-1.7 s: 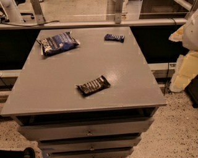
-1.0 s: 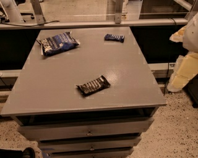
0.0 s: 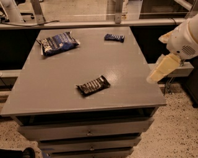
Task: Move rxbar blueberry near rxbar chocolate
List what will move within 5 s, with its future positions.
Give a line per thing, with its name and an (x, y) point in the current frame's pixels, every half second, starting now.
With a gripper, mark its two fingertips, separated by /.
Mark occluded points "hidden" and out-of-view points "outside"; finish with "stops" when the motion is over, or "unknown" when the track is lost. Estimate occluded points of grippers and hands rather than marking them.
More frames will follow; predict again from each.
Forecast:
robot gripper with yellow fingers: (149, 81)/(160, 39) (141, 74)/(155, 37) (133, 68)/(151, 35) (128, 61)/(148, 32) (125, 52)/(149, 29) (124, 52)/(148, 29) (118, 49)/(142, 28) (110, 44)/(135, 27) (110, 43)/(134, 28) (111, 43)/(133, 31) (112, 44)/(132, 33)

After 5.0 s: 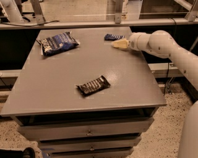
blue rxbar blueberry bar: (114, 38) (114, 37) (114, 37) (117, 35) (118, 35) (117, 41) (115, 48) (113, 55) (110, 61) (107, 66) (107, 67)
robot gripper with yellow fingers: (112, 44)/(132, 33) (118, 41)/(128, 34) (124, 37)/(124, 35) (125, 31)/(126, 30) (125, 28)/(126, 27) (123, 34)/(123, 32) (121, 40)/(121, 38) (119, 47)/(119, 44) (115, 54)/(116, 52) (111, 60)/(112, 58) (110, 62)/(112, 60)

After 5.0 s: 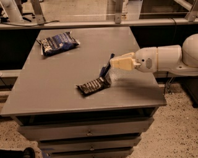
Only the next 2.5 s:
blue rxbar blueberry bar: (107, 67) (107, 70) stops
robot gripper with yellow fingers: (110, 62)/(112, 60) (112, 67)/(117, 60) (117, 71)/(128, 56) (124, 71)/(141, 49) (130, 61)/(152, 36) (135, 54)/(159, 27)

